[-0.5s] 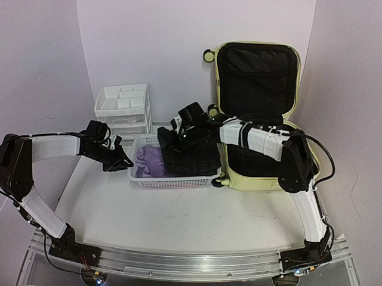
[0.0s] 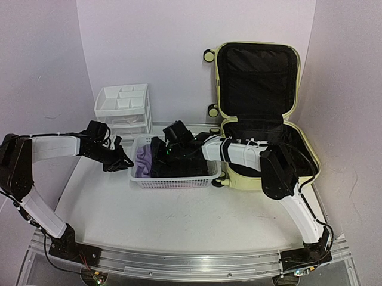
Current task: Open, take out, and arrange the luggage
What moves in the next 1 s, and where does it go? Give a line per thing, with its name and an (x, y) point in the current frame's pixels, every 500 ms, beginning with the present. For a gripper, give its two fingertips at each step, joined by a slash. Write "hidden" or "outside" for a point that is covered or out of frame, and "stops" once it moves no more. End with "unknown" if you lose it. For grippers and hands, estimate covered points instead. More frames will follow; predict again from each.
robot's left gripper: (131, 167)/(133, 165) (131, 167)/(133, 165) (114, 151)/(126, 148)
robot's right gripper: (154, 161)/(156, 162) (134, 156)/(151, 163) (173, 132)/(195, 131)

